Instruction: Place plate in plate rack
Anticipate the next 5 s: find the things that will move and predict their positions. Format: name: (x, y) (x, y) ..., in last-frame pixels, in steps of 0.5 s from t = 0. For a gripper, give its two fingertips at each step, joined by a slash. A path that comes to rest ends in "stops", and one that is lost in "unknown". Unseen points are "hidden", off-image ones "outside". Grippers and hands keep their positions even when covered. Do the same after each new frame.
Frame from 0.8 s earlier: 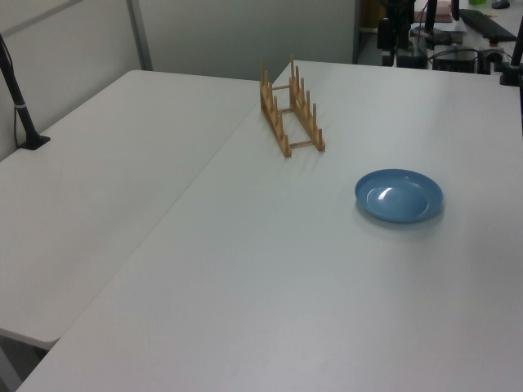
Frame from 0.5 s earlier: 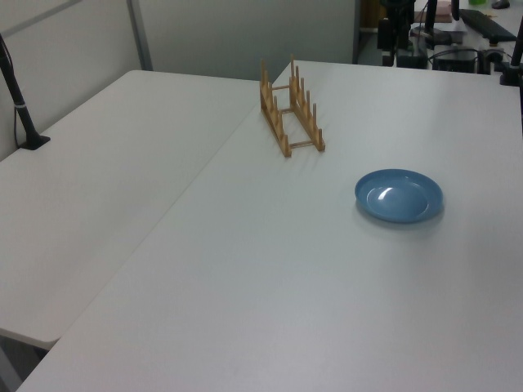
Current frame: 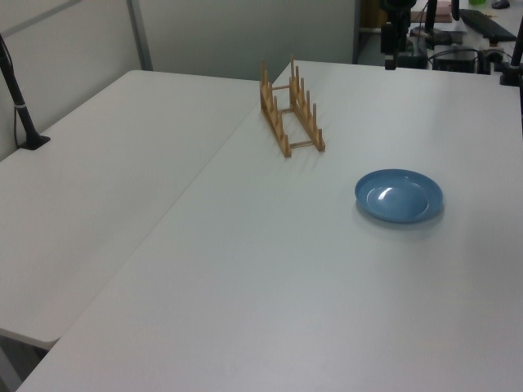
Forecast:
blue plate: (399, 196) (399, 196) (400, 194) (398, 190) (381, 170) (344, 102) (316, 51) (303, 43) (299, 51) (297, 58) (293, 72)
gripper: (400, 53)/(390, 70) (400, 85)/(405, 102) (396, 147)/(403, 162) (395, 171)/(396, 173) (376, 142)/(377, 143) (355, 71)/(355, 72) (338, 24)/(337, 25) (330, 21)/(329, 23) (324, 32)/(323, 33) (323, 36)/(322, 38) (323, 38)/(317, 44)

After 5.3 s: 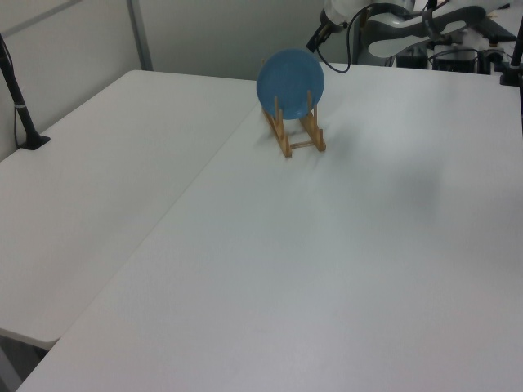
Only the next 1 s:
gripper: (327, 32)/(312, 49) (319, 35)/(298, 54) (331, 49)/(304, 62)

